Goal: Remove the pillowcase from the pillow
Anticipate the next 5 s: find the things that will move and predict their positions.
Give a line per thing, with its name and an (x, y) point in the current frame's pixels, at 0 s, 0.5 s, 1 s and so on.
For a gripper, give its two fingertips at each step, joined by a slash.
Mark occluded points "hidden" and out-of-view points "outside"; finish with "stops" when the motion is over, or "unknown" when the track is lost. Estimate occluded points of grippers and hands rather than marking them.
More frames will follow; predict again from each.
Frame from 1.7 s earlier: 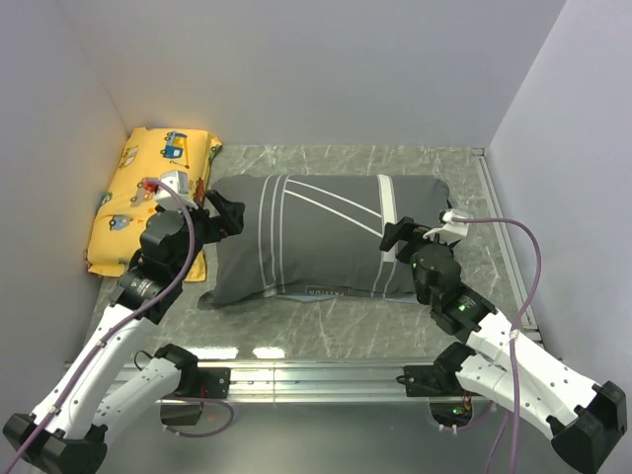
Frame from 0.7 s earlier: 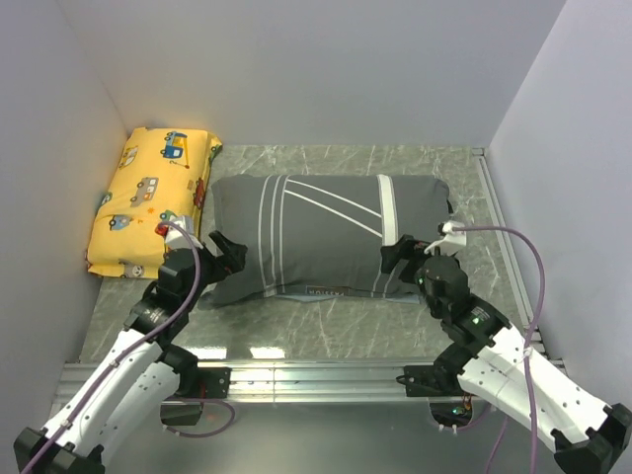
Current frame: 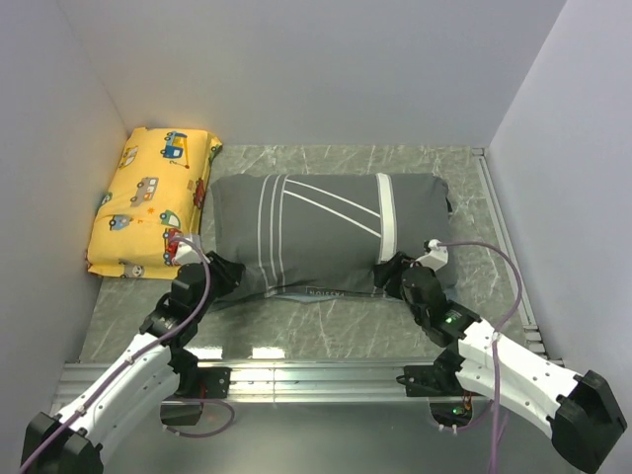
grey and blue pillowcase: (330, 237) (327, 250) (322, 258) (314, 255) (312, 253) (312, 252) (314, 250) (314, 248) (304, 245) (299, 242) (296, 238)
robot's left gripper: (235, 269)/(242, 265) (235, 255)/(235, 255) (220, 174)/(222, 173) (233, 174)/(255, 162) (219, 146)/(252, 134) (279, 197)/(315, 198) (327, 234)/(337, 236) (271, 191)/(271, 191) (253, 197)/(253, 197) (258, 200)/(258, 200) (244, 193)/(244, 193)
robot's right gripper: (376, 266)/(393, 273) (393, 255)/(393, 255) (386, 185)/(386, 185) (354, 206)/(354, 206) (353, 193)/(364, 198) (371, 168)/(391, 176) (402, 206)/(425, 215) (391, 234)/(412, 241) (386, 236)/(406, 240) (331, 245)/(350, 242) (417, 236)/(417, 236)

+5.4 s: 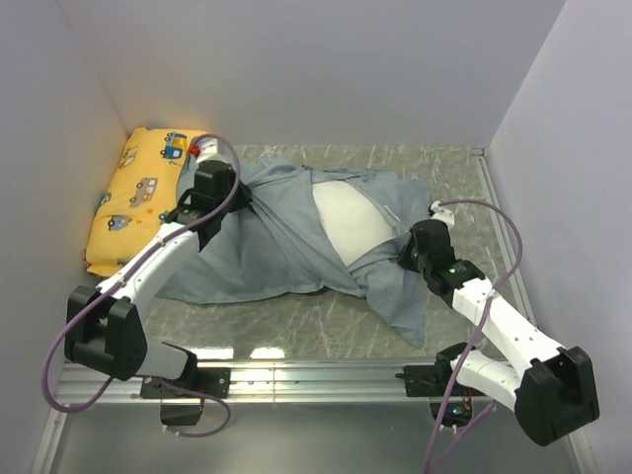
grey and blue pillowcase: (293, 235) (294, 233) (294, 231) (291, 227) (284, 221) (278, 215) (278, 216) (278, 227) (277, 227) (273, 233) (265, 239)
white pillow: (311, 227) (311, 227) (310, 226) (306, 222) (299, 214) (294, 208) (294, 209) (293, 229) (293, 229) (293, 236) (291, 239)
robot's left gripper: (249, 190)/(250, 190) (287, 174)/(308, 174) (336, 214)/(370, 226) (342, 214)/(342, 214) (340, 205)/(340, 205) (317, 177)/(317, 177) (308, 189)/(308, 189) (318, 226)/(318, 226) (320, 225)/(320, 225) (321, 234)/(321, 234) (307, 239)/(307, 239)
robot's right gripper: (401, 252)/(401, 252) (396, 250)/(396, 250) (395, 249)/(395, 249) (386, 241)/(397, 244) (353, 226)/(380, 228) (393, 242)/(393, 242) (389, 240)/(392, 241) (382, 230)/(402, 237) (371, 215)/(396, 218) (401, 196)/(402, 196) (380, 213)/(381, 213)

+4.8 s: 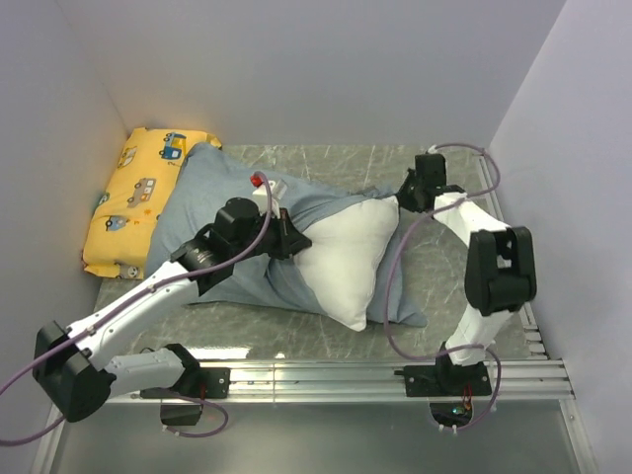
grey and blue pillowcase: (266, 241) (264, 235) (274, 229) (283, 224) (287, 223) (291, 223) (294, 223) (283, 225) (275, 227) (276, 230) (277, 232)
white pillow: (290, 244) (292, 228) (301, 218) (308, 214) (312, 213) (319, 211) (325, 210) (334, 203) (341, 206) (343, 222) (345, 237)
robot's left gripper: (310, 241)/(310, 241) (312, 208)/(312, 208) (323, 183)/(323, 183) (345, 176)/(345, 176) (362, 186)/(362, 186) (321, 177)/(349, 176) (300, 214)/(329, 215) (246, 195)/(246, 195) (245, 213)/(245, 213) (263, 242)/(263, 242) (267, 245)/(267, 245)
robot's right gripper: (397, 201)/(397, 201) (371, 194)/(383, 203) (412, 167)/(429, 180) (375, 215)/(399, 221) (382, 226)/(387, 228) (396, 218)/(396, 218) (400, 212)/(400, 212) (423, 190)/(423, 190) (416, 204)/(416, 204) (411, 174)/(440, 181) (381, 209)/(389, 211)

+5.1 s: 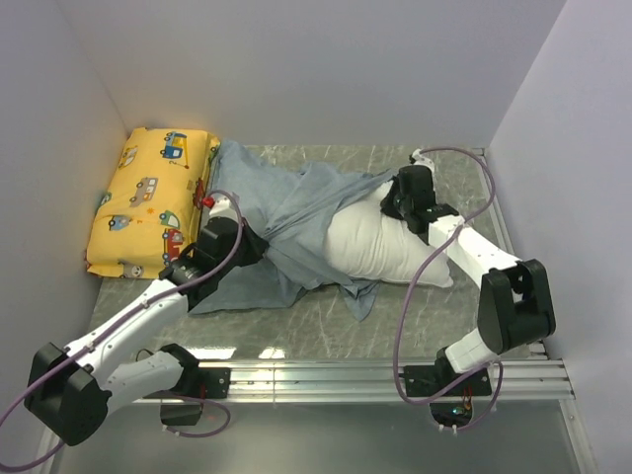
grey and blue pillowcase: (278, 232) (276, 239) (278, 241) (280, 242) (283, 246) (287, 237) (289, 228) (294, 226) (296, 223) (279, 260) (275, 259)
white pillow: (345, 238) (342, 244) (343, 246) (349, 239) (356, 226) (367, 229) (369, 235) (370, 235) (371, 233) (364, 254) (323, 261)
robot's left gripper: (267, 243)/(267, 243) (258, 157)/(288, 153) (317, 192)/(331, 193) (282, 170)/(282, 170) (261, 162)/(261, 162) (245, 153)/(247, 152) (232, 165)/(259, 158) (266, 252)/(293, 250) (283, 246)/(283, 246) (255, 219)/(255, 219) (267, 167)/(267, 167)
robot's right gripper: (383, 205)/(383, 205) (379, 211)/(379, 211) (380, 212)/(380, 212) (388, 206)/(388, 206) (399, 201)/(399, 201) (413, 200)/(413, 200) (398, 199)/(423, 206) (382, 219)/(412, 222) (387, 245)/(401, 246) (395, 211)/(395, 211) (348, 215)/(351, 215)

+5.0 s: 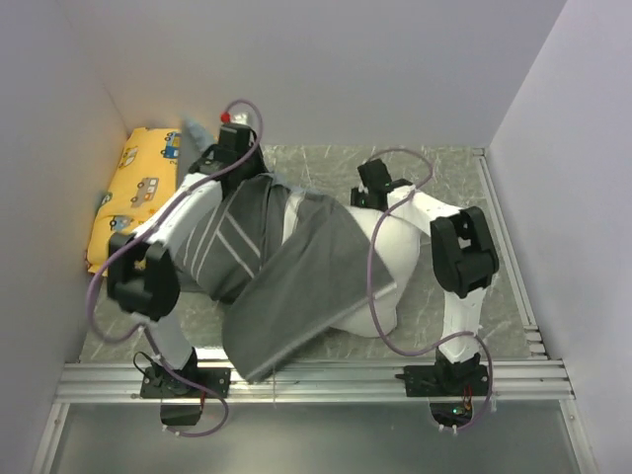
grey and blue pillowcase: (275, 259) (277, 253) (284, 236) (278, 228) (262, 230) (258, 226) (261, 228) (262, 225) (253, 224) stops
white pillow: (320, 262) (324, 264) (324, 252) (323, 255) (322, 252) (321, 252) (321, 252) (323, 249) (346, 235) (351, 230) (350, 226)
robot's left gripper: (270, 174)/(270, 174) (270, 162)/(290, 156) (279, 154)/(309, 157) (313, 216)/(327, 221) (275, 176)/(277, 176) (254, 179)/(254, 179) (266, 179)/(294, 177) (290, 206)/(290, 206) (222, 186)/(222, 186) (241, 194)/(241, 194) (239, 179)/(252, 173)
robot's right gripper: (348, 223)/(354, 224) (376, 123)/(402, 130) (381, 206)/(406, 210) (384, 210)/(409, 214) (377, 219)/(401, 223) (350, 231)/(373, 231) (365, 225)/(365, 225) (369, 217)/(369, 217) (411, 203)/(411, 203) (351, 205)/(380, 202) (313, 229)/(314, 229)

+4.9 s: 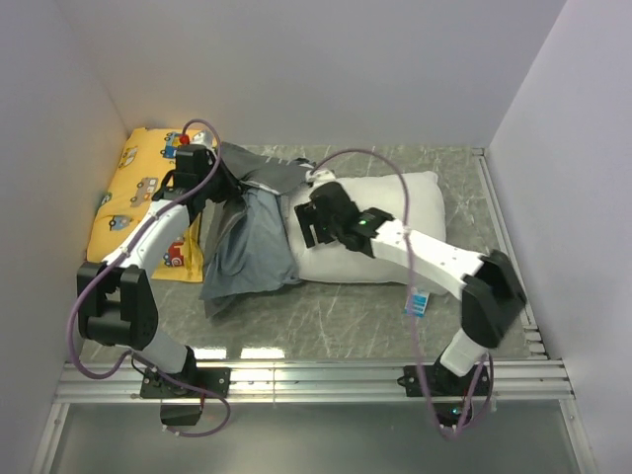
grey and blue pillowcase: (253, 225) (258, 217) (275, 203) (281, 200) (285, 198) (292, 197) (295, 197) (296, 199) (306, 200) (309, 199) (314, 196)
white pillow: (351, 228) (353, 222) (363, 218) (369, 216) (373, 215) (381, 217) (390, 223) (398, 228) stops
robot's left gripper: (244, 187)/(244, 187) (236, 177)/(266, 170) (227, 246)/(256, 236) (233, 260)/(263, 252) (243, 269)/(269, 264) (249, 260)/(249, 260) (188, 223)/(188, 223) (180, 195)/(182, 194) (232, 199)/(258, 192) (262, 257)/(289, 252) (275, 245)/(284, 242)
robot's right gripper: (308, 233)/(332, 224) (315, 216)/(315, 216) (332, 205)/(332, 205) (340, 201)/(340, 201) (345, 200)/(345, 200) (352, 198)/(352, 198) (373, 194)/(373, 194) (384, 201)/(384, 201) stops

